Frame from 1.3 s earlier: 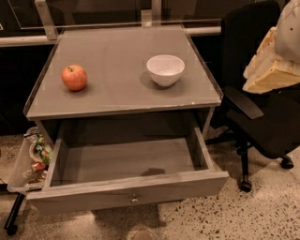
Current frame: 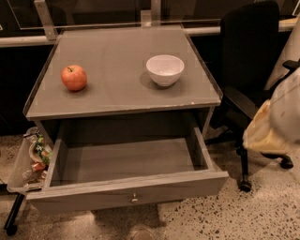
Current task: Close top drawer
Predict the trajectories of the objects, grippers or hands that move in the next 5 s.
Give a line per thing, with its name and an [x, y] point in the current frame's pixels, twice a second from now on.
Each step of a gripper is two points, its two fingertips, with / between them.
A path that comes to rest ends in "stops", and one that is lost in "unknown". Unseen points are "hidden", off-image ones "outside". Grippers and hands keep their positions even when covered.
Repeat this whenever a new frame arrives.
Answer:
grey wooden drawer with knob: [129, 160] [129, 160] [129, 160] [129, 160] [129, 160] [129, 158] [129, 156] [129, 156] [129, 153] [128, 148] [128, 145]
gripper with yellow fingers: [245, 147]/[244, 139] [233, 186]/[232, 179] [224, 198]/[223, 191] [213, 200]/[213, 193] [200, 195]/[201, 190] [193, 192]/[194, 187] [192, 191]/[194, 186] [193, 191]/[194, 185] [192, 203]/[196, 178] [192, 214]/[198, 167] [191, 209]/[197, 169]

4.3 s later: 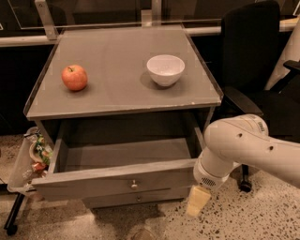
grey wooden drawer with knob: [128, 150] [128, 145] [128, 144] [128, 144] [128, 144] [128, 142] [128, 140] [128, 140] [128, 139] [127, 130] [127, 130]
gripper with yellow fingers: [192, 214]/[198, 171] [192, 212]/[198, 167] [190, 203]/[195, 175] [191, 187]/[193, 181] [187, 173]/[188, 168] [185, 169]/[186, 164] [184, 166]/[185, 161] [183, 169]/[186, 159] [181, 177]/[187, 155] [180, 187]/[190, 144] [180, 183]/[189, 148]

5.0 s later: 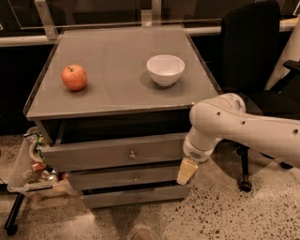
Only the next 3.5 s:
gripper with yellow fingers: [180, 183]/[189, 148] [183, 171]/[186, 157] [182, 162]/[184, 156] [181, 156]/[182, 151] [180, 153]/[181, 148] [178, 150]/[180, 145] [178, 150]/[180, 145] [177, 159]/[181, 141]

